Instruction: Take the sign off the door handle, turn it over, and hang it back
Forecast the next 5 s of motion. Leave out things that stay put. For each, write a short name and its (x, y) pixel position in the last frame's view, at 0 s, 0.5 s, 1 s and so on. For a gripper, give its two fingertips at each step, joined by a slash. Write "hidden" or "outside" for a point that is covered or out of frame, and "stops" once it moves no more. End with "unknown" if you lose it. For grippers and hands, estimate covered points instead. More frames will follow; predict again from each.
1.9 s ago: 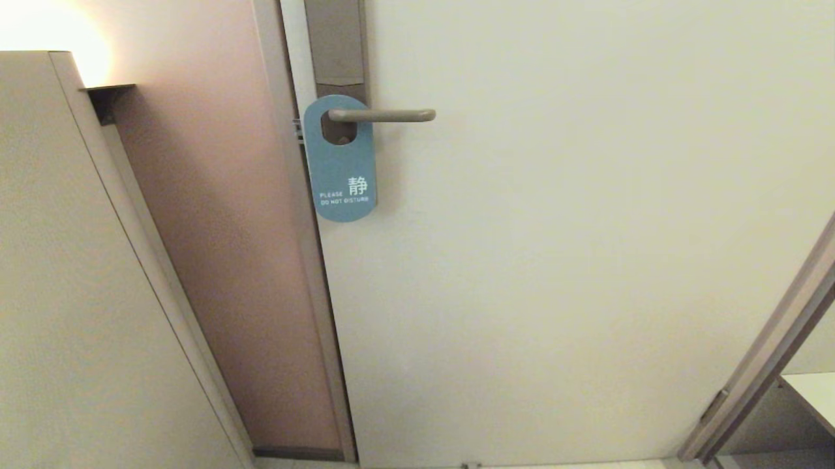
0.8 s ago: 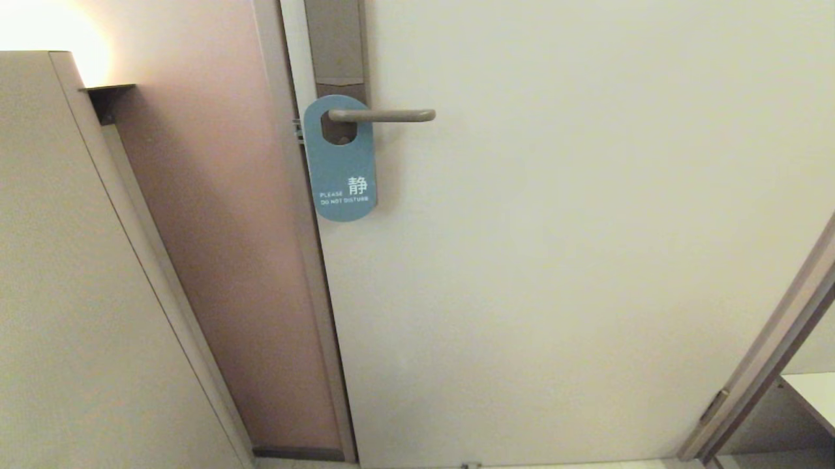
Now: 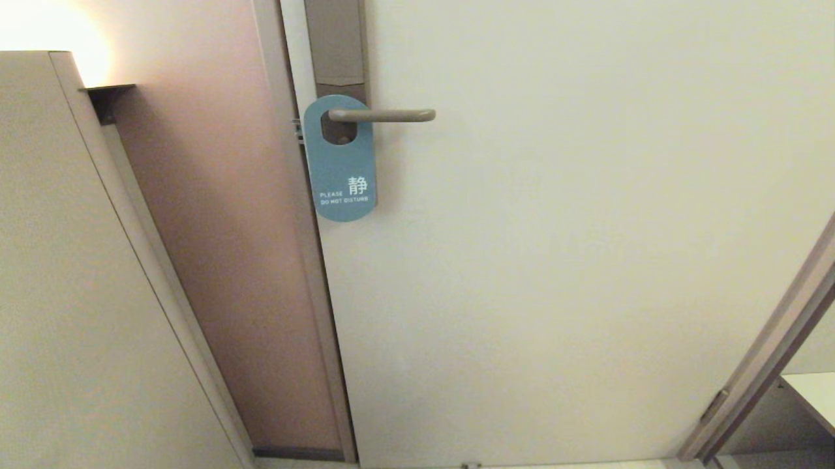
robot's left gripper: outside outside outside outside outside (23, 293)/(25, 293) (109, 272)/(111, 272) (175, 211)/(177, 211) (236, 178)/(237, 178) (266, 193)/(267, 193) (269, 197)/(288, 199)

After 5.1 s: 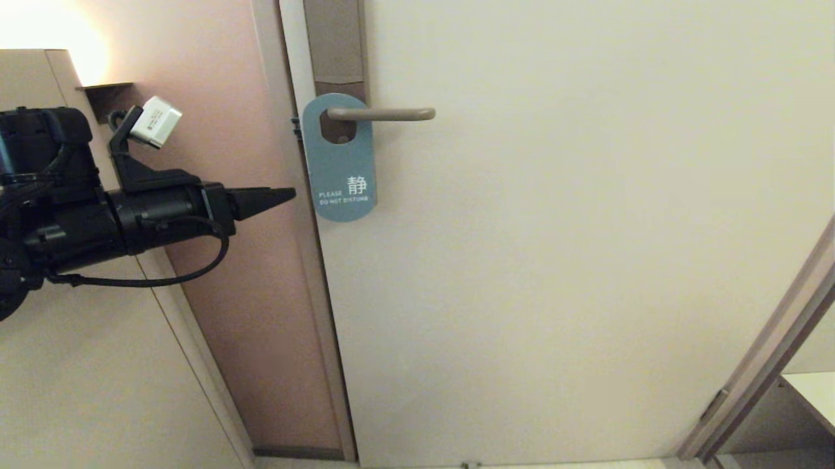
robot's left gripper: (267, 196)/(291, 198) (268, 184)/(302, 187) (289, 180)/(320, 183) (305, 182)/(333, 189) (311, 180)/(338, 187) (319, 178)/(343, 185) (330, 179)/(353, 187) (344, 176)/(367, 185) (353, 176)/(376, 186) (356, 177)/(380, 187) (359, 172)/(379, 182)

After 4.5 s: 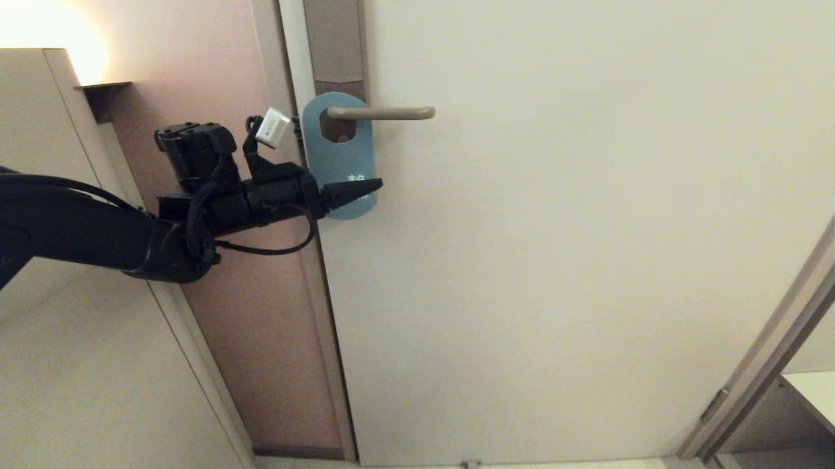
blue do-not-disturb sign: (339, 156) (344, 153) (349, 150) (354, 147) (355, 142) (362, 153) (357, 149) (353, 145) (356, 151) (369, 149) (385, 144)
robot's left gripper: (356, 176)/(380, 187) (358, 172)/(379, 182) (366, 175)/(370, 177) (366, 170)/(367, 171) (369, 164)/(370, 164) (378, 174)/(379, 174) (371, 171)/(372, 172) (368, 167)/(369, 167) (369, 174)/(371, 174) (375, 177)/(377, 177) (387, 174)/(389, 174)

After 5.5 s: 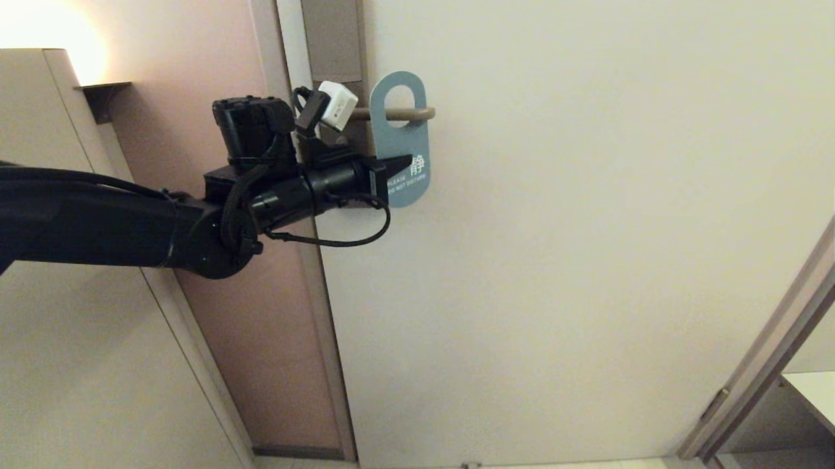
blue do-not-disturb sign: (401, 139) (410, 148) (417, 142) (436, 140) (466, 146) (462, 186) (443, 221) (468, 241) (513, 234) (527, 243) (528, 252)
robot's left gripper: (408, 162)/(409, 162) (419, 170)/(421, 171) (422, 162)/(424, 163) (439, 161)/(441, 162) (468, 171)/(469, 171) (469, 221)/(470, 222) (457, 288)/(457, 290) (480, 298)/(480, 300) (520, 274)/(520, 276) (533, 275)/(534, 276) (533, 287)/(533, 288)

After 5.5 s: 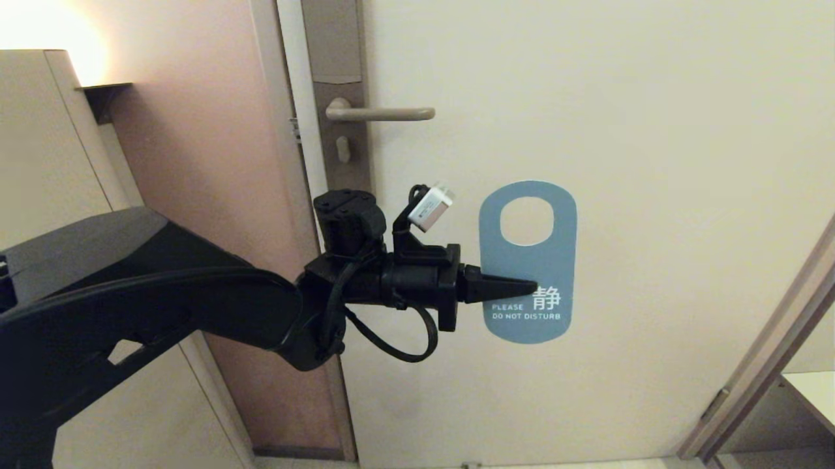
blue do-not-disturb sign: (527, 262) (527, 262) (528, 262) (532, 245) (535, 235) (535, 232) (535, 233) (535, 231) (534, 223) (534, 214) (538, 208)
robot's left gripper: (531, 289)/(532, 290) (531, 289)/(532, 291) (533, 289)/(533, 290) (538, 274)/(538, 275) (542, 258)/(543, 259) (542, 262)/(543, 263) (543, 267)/(544, 268) (544, 260)/(544, 261) (548, 248)/(548, 249) (545, 242)/(545, 244) (548, 238)/(548, 239)
robot's right gripper: outside outside outside (776, 343)/(778, 342) (681, 328)/(681, 326) (623, 294)/(623, 293) (604, 292)/(604, 289) (596, 317)/(597, 278) (581, 321)/(585, 268) (547, 309)/(559, 247) (521, 308)/(537, 236)

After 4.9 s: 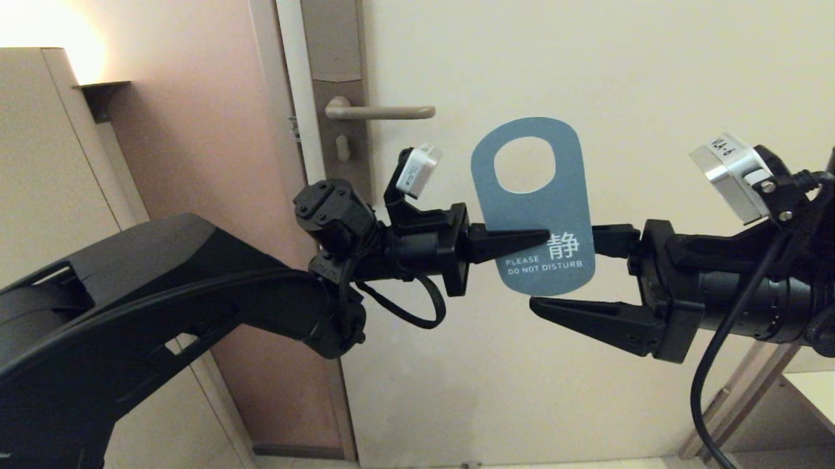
blue do-not-disturb sign: (534, 207) (551, 211) (547, 214) (542, 218) (539, 217) (538, 209) (539, 214) (539, 225) (545, 222) stops
robot's left gripper: (545, 238)/(546, 239) (554, 240)/(555, 242) (553, 239)/(553, 240) (552, 256)/(553, 257) (549, 249)/(549, 251) (552, 244)/(553, 245) (552, 247)/(553, 249) (550, 260)/(551, 261) (554, 258)/(555, 259) (562, 256)/(563, 257) (562, 256)/(563, 257)
robot's right gripper: (530, 300)/(545, 233) (514, 325)/(529, 244) (520, 341)/(534, 257) (530, 342)/(544, 263) (531, 342)/(546, 265) (530, 342)/(547, 269) (536, 331)/(554, 263) (538, 313)/(557, 249) (537, 310)/(558, 248) (537, 305)/(559, 243) (542, 288)/(556, 251)

